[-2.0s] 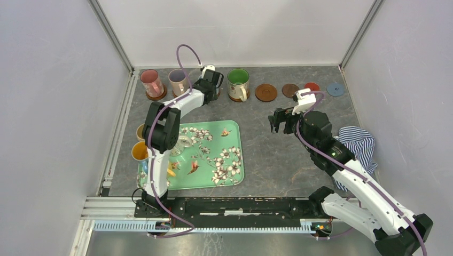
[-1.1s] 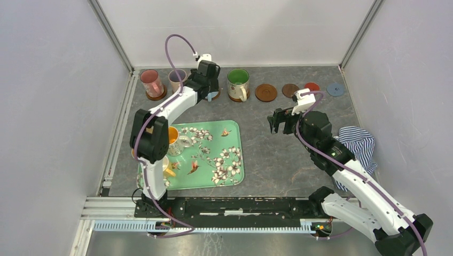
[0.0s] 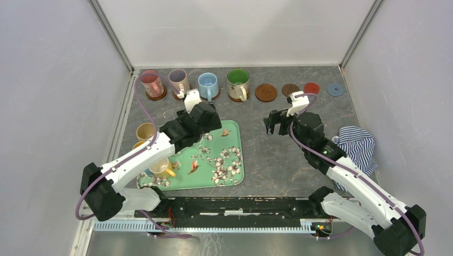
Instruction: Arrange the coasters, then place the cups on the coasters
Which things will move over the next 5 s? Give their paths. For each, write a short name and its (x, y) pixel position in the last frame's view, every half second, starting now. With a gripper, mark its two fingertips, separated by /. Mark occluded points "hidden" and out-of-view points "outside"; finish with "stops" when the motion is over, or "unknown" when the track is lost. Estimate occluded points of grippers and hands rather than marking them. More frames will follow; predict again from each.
robot's left gripper: (196, 124)/(216, 119) (183, 142)/(199, 128) (178, 147)/(189, 129) (175, 148)/(184, 130) (179, 147)/(186, 135) (185, 144)/(188, 138) (199, 147)/(202, 144) (203, 151)/(207, 149) (199, 152)/(209, 147) (199, 151)/(203, 149) (204, 150)/(208, 149)

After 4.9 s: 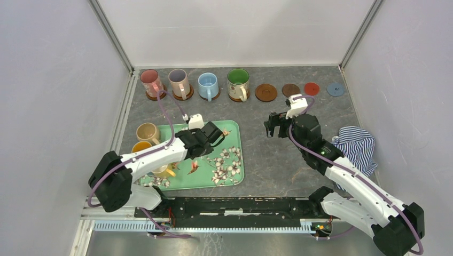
white patterned mug with orange interior: hidden (222, 136) (235, 128) (258, 106) (272, 85) (267, 82) stops
robot's left gripper: (201, 149)/(206, 148) (213, 152)/(217, 153) (227, 139)/(232, 140) (256, 114)/(261, 116) (265, 93)/(269, 94) (262, 92)/(266, 93) (265, 93)/(268, 94) (263, 92)/(266, 93) (263, 92)/(266, 93) (263, 90)/(268, 91) (261, 83)/(273, 87)
robot's right gripper: (265, 122)/(285, 117) (266, 122)/(286, 117) (274, 119)/(295, 115) (290, 112)/(314, 111) (303, 112)/(328, 112) (304, 114)/(330, 114) stops

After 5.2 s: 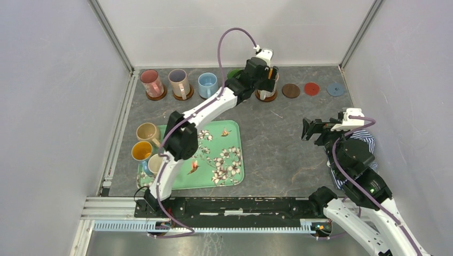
robot's left gripper: (258, 78)/(274, 82) (243, 88)/(262, 93) (211, 111)/(232, 113) (189, 141)/(209, 138) (190, 159)/(210, 156) (183, 172)/(202, 168) (177, 179)/(196, 172) (171, 180)/(188, 167) (168, 180)/(181, 167) (172, 173)/(174, 170) (183, 166)/(185, 164)
robot's right gripper: (303, 118)/(329, 117) (296, 120)/(320, 119) (288, 119)/(311, 118) (283, 120)/(305, 118) (281, 123)/(303, 121) stops

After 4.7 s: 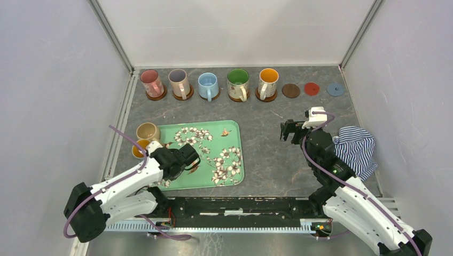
robot's left gripper: (173, 171)/(175, 169) (192, 162)/(194, 161) (218, 154)/(221, 152) (219, 153)/(230, 149) (206, 142)/(226, 135) (185, 132)/(205, 126) (181, 129)/(202, 124) (174, 127)/(195, 121) stops
robot's right gripper: (281, 123)/(303, 121) (281, 123)/(303, 122) (281, 125)/(303, 123) (277, 127)/(299, 124) (270, 130)/(290, 126) (248, 140)/(267, 134) (223, 150)/(242, 141) (216, 154)/(233, 145) (216, 150)/(233, 142) (219, 152)/(232, 145) (221, 154)/(230, 149)

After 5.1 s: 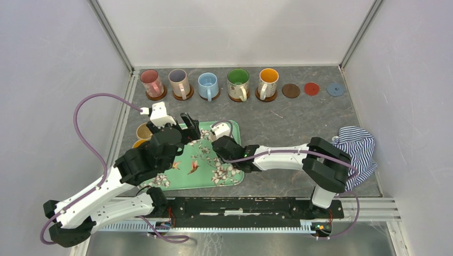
yellow mug with cream interior: (219, 139) (217, 137) (222, 135) (237, 128) (265, 119) (286, 110) hidden (294, 82) (293, 83) stops
robot's left gripper: (175, 126)/(197, 121) (175, 126)/(197, 120) (175, 126)/(196, 120) (175, 126)/(196, 120) (177, 124)/(199, 120) (180, 129)/(202, 126) (179, 133)/(201, 133) (177, 137)/(199, 137) stops
robot's right gripper: (220, 152)/(228, 148) (223, 150)/(225, 148) (228, 146)/(230, 145) (242, 140)/(245, 139) (268, 133)/(271, 133) (291, 122)/(294, 122) (296, 102)/(299, 102) (293, 89)/(296, 89) (292, 92)/(295, 92) (293, 94)/(296, 94) (294, 96)/(297, 96)

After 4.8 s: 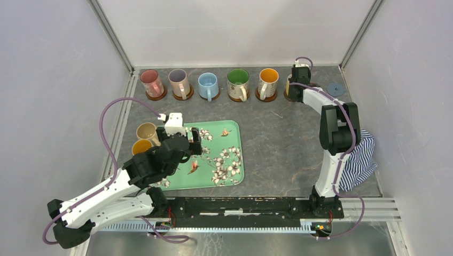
robot's left gripper: (178, 137)/(200, 137) (178, 137)/(200, 137) (178, 137)/(200, 138) (176, 139)/(198, 138) (155, 155)/(174, 143) (148, 164)/(165, 149) (144, 163)/(159, 147) (140, 163)/(153, 145) (145, 162)/(159, 145) (150, 162)/(162, 148) (156, 158)/(159, 155)
robot's right gripper: (294, 96)/(297, 96) (294, 96)/(296, 96) (291, 94)/(301, 95) (292, 97)/(312, 99) (292, 110)/(312, 112) (279, 117)/(299, 116) (276, 117)/(296, 116) stops

